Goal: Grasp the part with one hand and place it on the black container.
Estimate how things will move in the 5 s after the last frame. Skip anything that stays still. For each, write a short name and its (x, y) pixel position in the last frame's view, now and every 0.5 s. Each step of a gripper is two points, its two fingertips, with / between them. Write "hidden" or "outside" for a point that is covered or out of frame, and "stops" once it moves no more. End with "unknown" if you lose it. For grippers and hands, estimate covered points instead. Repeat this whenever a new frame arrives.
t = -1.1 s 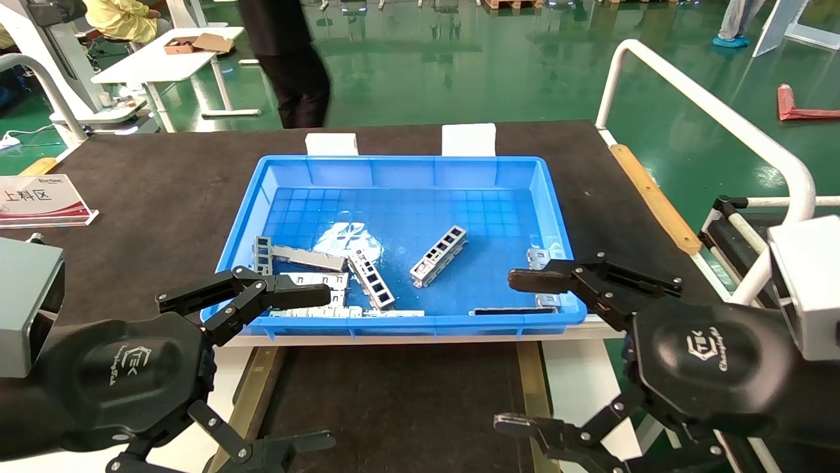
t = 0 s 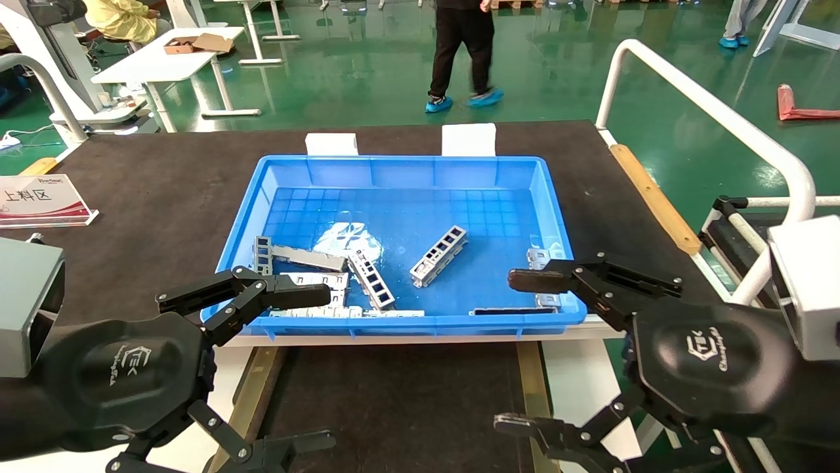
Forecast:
silver four-port metal part: (438, 256) (438, 256) (438, 256) (438, 256) (438, 256) (438, 256) (438, 256) (438, 256) (439, 246) (442, 242) (455, 260)
robot's left gripper: (313, 429)/(312, 311) (312, 423)/(311, 308) (352, 375)/(338, 284) (409, 322)/(385, 260) (450, 274)/(419, 231) (456, 264)/(422, 232) (452, 267)/(419, 240) (447, 265)/(422, 247) (441, 255)/(430, 248) (450, 235)/(442, 230) (464, 231)/(456, 225)
robot's right gripper: (507, 420)/(508, 275) (507, 420)/(508, 275) (507, 420)/(508, 275) (507, 420)/(508, 275) (507, 420)/(508, 275) (507, 420)/(508, 275) (502, 413)/(504, 278) (489, 387)/(491, 295) (480, 354)/(481, 320) (479, 341)/(479, 333) (479, 340)/(479, 333)

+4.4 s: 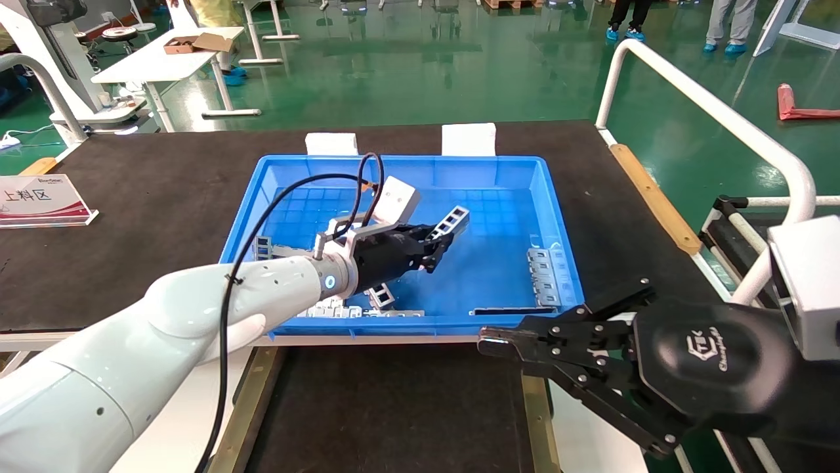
silver four-port metal part: (440, 238) (453, 256) (466, 275) (451, 371) (425, 426) (416, 414) (398, 414) (404, 415) stops
robot's left gripper: (446, 240)/(438, 234) (463, 229)/(456, 223) (462, 268)/(455, 259) (450, 375)/(443, 364) (427, 426)/(420, 419) (416, 416)/(408, 413) (402, 415)/(394, 414) (405, 415)/(397, 415) (404, 416)/(396, 417) (402, 417)/(393, 418) (405, 405)/(389, 405)
robot's right gripper: (479, 342)/(479, 332) (479, 340)/(479, 333) (479, 340)/(479, 333) (479, 340)/(479, 333) (479, 340)/(479, 333) (479, 340)/(479, 333) (479, 340)/(479, 333) (479, 340)/(479, 333) (479, 340)/(479, 333) (479, 342)/(479, 332) (481, 360)/(482, 315)

